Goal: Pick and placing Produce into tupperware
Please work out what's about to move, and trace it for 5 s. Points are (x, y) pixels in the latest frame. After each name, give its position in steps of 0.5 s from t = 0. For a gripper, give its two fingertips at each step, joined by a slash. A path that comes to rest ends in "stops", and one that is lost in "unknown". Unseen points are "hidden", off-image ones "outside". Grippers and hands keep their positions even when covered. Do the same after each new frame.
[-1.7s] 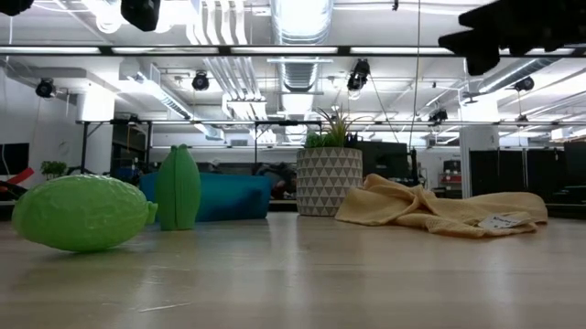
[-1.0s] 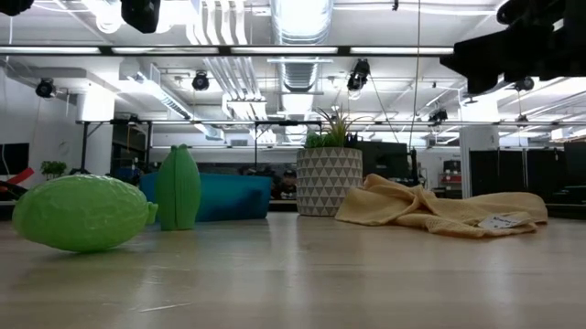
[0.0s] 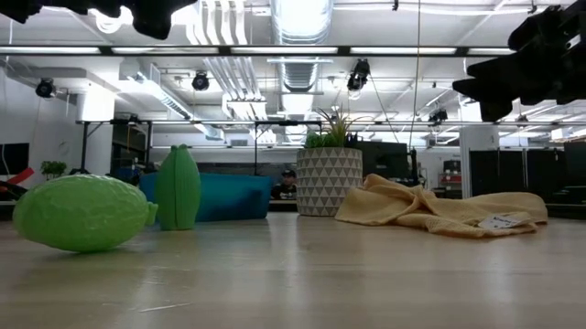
robot's left gripper: outside (224, 15)/outside (242, 1)/outside (235, 23)/(239, 9) (198, 74)/(213, 72) (188, 112)/(208, 112) (184, 130)/(201, 139) (182, 158)/(197, 173) (183, 169)/(196, 185) stops
robot's right gripper: (465, 74)/(453, 86) (465, 76)/(453, 89) (465, 77)/(453, 90) (465, 84)/(453, 97) (466, 90)/(454, 103) stops

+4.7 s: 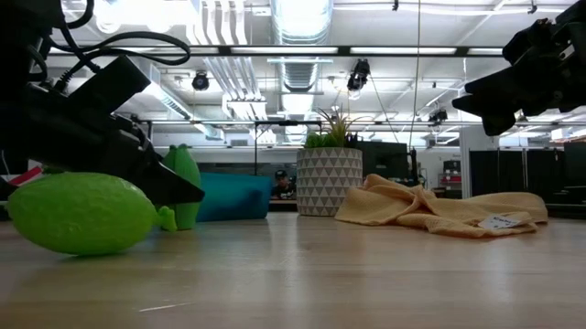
toy corn with green husk: (179, 187) (183, 173) (186, 159) (190, 144) (199, 57) hidden hidden hidden (203, 5) (202, 26) (209, 63)
robot's left gripper: (184, 171)/(197, 186) (185, 174)/(194, 185) (186, 173)/(193, 183) (193, 135)/(200, 140) (203, 60)/(206, 45) outside outside outside outside (204, 22)/(204, 10) (210, 70)/(215, 68)

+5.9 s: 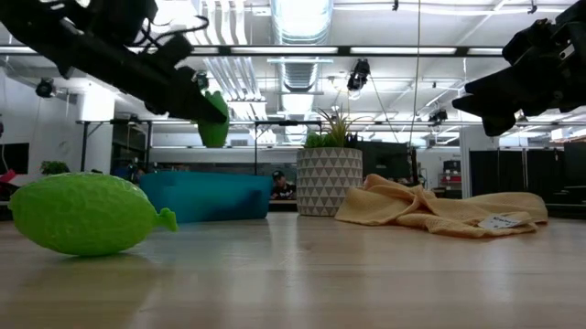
toy corn with green husk: (212, 120) (226, 149) (232, 164) (233, 171) (233, 172) (236, 178) hidden hidden hidden hidden hidden
robot's left gripper: (212, 115)/(219, 115) (227, 143)/(236, 144) (233, 162)/(242, 165) (229, 167)/(238, 170) (230, 167)/(239, 169) (229, 167)/(241, 170) (235, 129)/(245, 129) (230, 84)/(237, 77) (231, 56)/(227, 42) outside outside

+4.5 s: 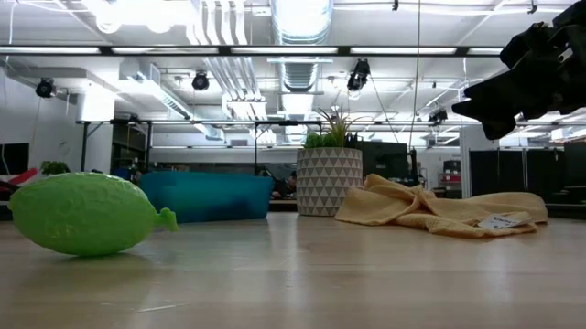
robot's left gripper: outside outside outside outside (203, 23)/outside (180, 82)/(170, 53) (130, 134)/(114, 104) (116, 166)/(86, 152) (108, 184)/(63, 178) (111, 217)/(64, 233) (125, 218)/(76, 236)

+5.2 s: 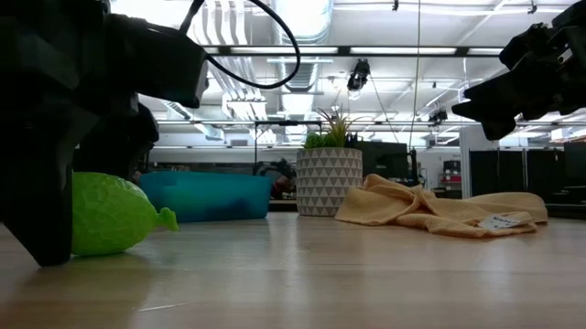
bumpy green toy gourd: (87, 214) (91, 214) (94, 213) (133, 179) (171, 145) (208, 108) (222, 96) (227, 116) (230, 136) (231, 153) (232, 169)
robot's left gripper: (127, 219)/(82, 236) (126, 219)/(93, 233) (123, 220)/(96, 231) (133, 200)/(112, 206) (181, 177)/(168, 181) (217, 121)/(214, 120) (224, 102)/(226, 101) (220, 127)/(225, 130) (236, 141)/(242, 141) (229, 160)/(237, 161) (228, 172)/(235, 175)

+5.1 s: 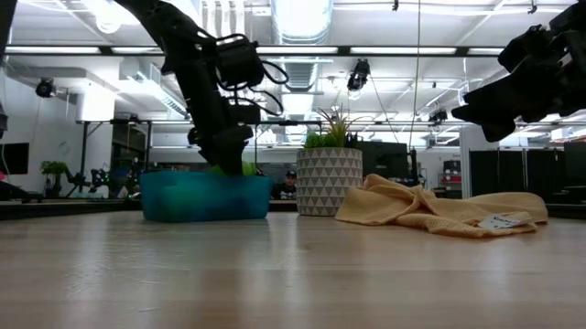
robot's left gripper: (227, 175)/(235, 178) (228, 177)/(235, 180) (249, 162)/(258, 161) (303, 29)/(304, 11) outside outside outside (134, 26)/(134, 26) (146, 66)/(146, 66) (146, 86)/(146, 86) (148, 94)/(148, 94)
robot's right gripper: (463, 102)/(453, 114) (463, 102)/(453, 114) (463, 102)/(453, 114) (463, 105)/(452, 116) (459, 89)/(450, 100) (458, 94)/(452, 101) (459, 99)/(453, 105) (458, 98)/(453, 103) (456, 93)/(451, 98) (456, 95)/(452, 99) (469, 70)/(464, 74)

